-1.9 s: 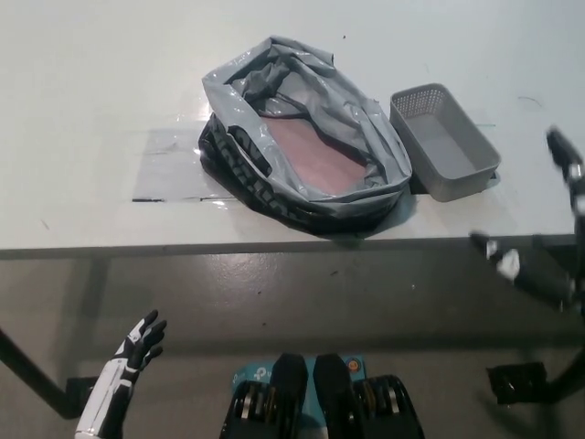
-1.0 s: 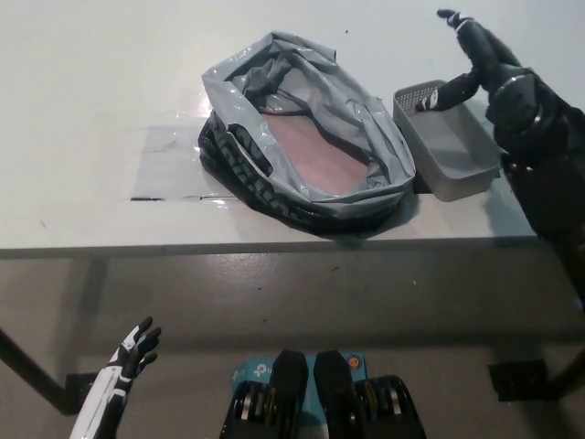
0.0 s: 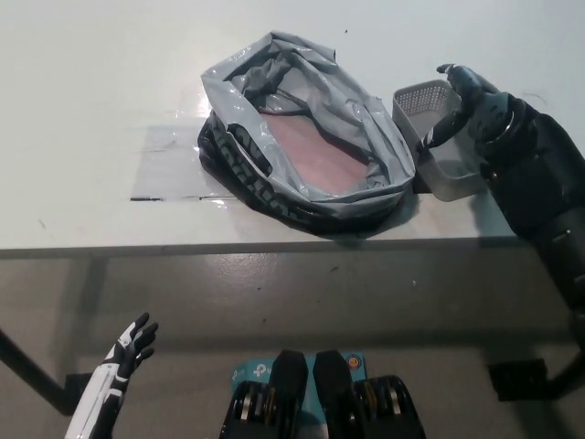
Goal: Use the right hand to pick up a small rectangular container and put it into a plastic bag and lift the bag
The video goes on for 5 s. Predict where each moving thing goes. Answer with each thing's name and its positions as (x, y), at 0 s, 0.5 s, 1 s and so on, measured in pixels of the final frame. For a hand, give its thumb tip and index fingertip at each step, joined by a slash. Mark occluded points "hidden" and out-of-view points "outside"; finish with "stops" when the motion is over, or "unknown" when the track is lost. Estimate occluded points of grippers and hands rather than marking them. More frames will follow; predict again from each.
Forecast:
small gray rectangular container: (447, 140) (445, 139) (447, 136) (451, 127) (442, 79) (458, 15) (346, 6) (289, 56) (283, 90) (294, 114) (298, 142)
left robot hand: (136, 341)/(147, 314) (135, 341)/(147, 312) (131, 340)/(145, 309) (131, 338)/(145, 307) (132, 335)/(147, 303) (132, 334)/(145, 303) (132, 334)/(147, 303) (134, 331)/(149, 300) (136, 329)/(153, 297) (140, 332)/(157, 299) (142, 334)/(160, 298)
right robot hand: (418, 148)/(437, 69) (418, 162)/(437, 87) (415, 157)/(441, 100) (411, 145)/(450, 96) (405, 81)/(458, 51) (436, 0)/(494, 0) outside (234, 96)/(273, 37) (250, 108)/(284, 48) (265, 134)/(287, 68) (271, 175)/(268, 104)

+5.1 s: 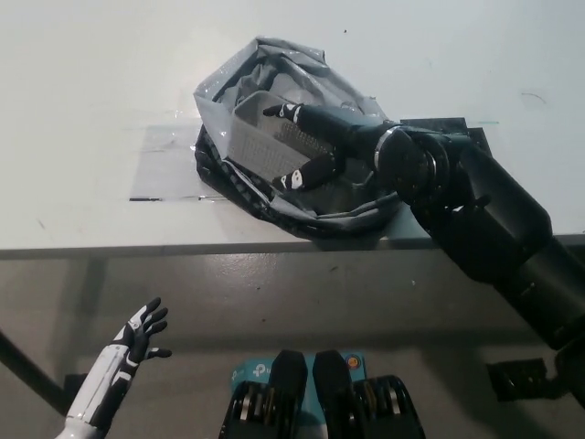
small gray rectangular container: (298, 148) (302, 148) (306, 148) (307, 148) (308, 152) (305, 151) (307, 151) (307, 151) (308, 150) (308, 150) (309, 157)
left robot hand: (143, 335)/(160, 298) (143, 337)/(159, 299) (144, 338)/(159, 300) (147, 342)/(158, 304) (145, 350)/(156, 307) (147, 353)/(156, 308) (150, 340)/(159, 295) (148, 346)/(156, 301) stops
right robot hand: (272, 184)/(263, 112) (273, 187)/(265, 110) (265, 162)/(270, 89) (274, 80)/(291, 0) (328, 15)/(385, 0) (361, 54)/(400, 0) (346, 102)/(369, 22) (355, 114)/(376, 48) (354, 134)/(373, 71) (351, 142)/(368, 84) (356, 155)/(369, 112)

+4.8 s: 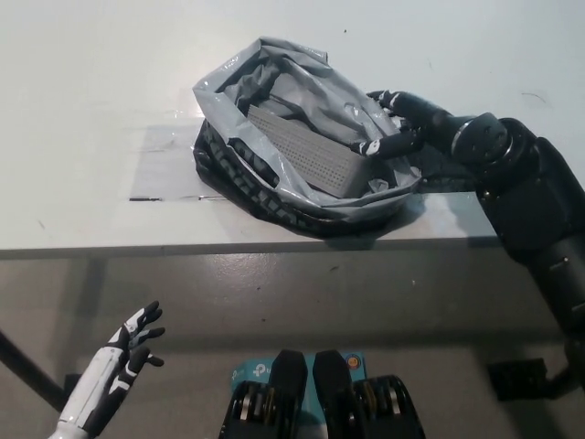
small gray rectangular container: (308, 150) (310, 167) (299, 150) (262, 113) (199, 71) hidden hidden (224, 134) (224, 148) (225, 158) (229, 159)
gray and black plastic bag: (303, 143) (303, 167) (290, 134) (255, 88) (189, 44) (180, 16) (187, 4) (213, 68) (222, 114) (224, 131) (226, 131)
left robot hand: (148, 348)/(158, 302) (149, 345)/(159, 299) (155, 345)/(161, 300) (161, 346)/(162, 300) (164, 347)/(163, 302) (163, 347)/(165, 304) (165, 347)/(164, 302) (168, 344)/(163, 297) (171, 346)/(164, 302) (174, 357)/(168, 315) (172, 363)/(166, 319)
right robot hand: (351, 146)/(367, 95) (365, 168)/(374, 138) (347, 104)/(362, 67) (334, 57)/(353, 16) outside outside outside (282, 5)/(311, 0) (267, 51)/(304, 32) outside outside

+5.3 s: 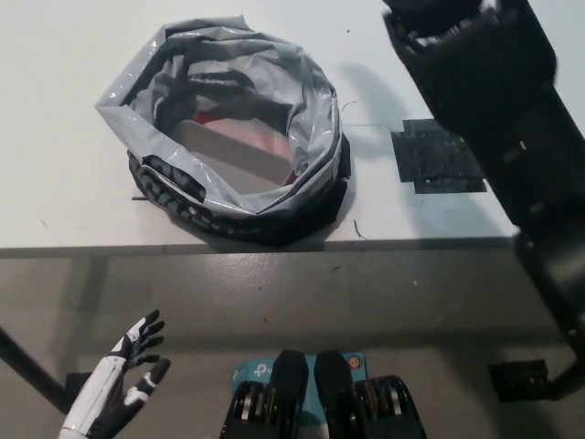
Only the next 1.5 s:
left robot hand: (167, 359)/(158, 311) (155, 334)/(161, 291) (162, 289)/(167, 245) (161, 279)/(167, 236)
right robot hand: outside (352, 65)/(425, 0) (456, 258)/(516, 140) (448, 314)/(516, 196)

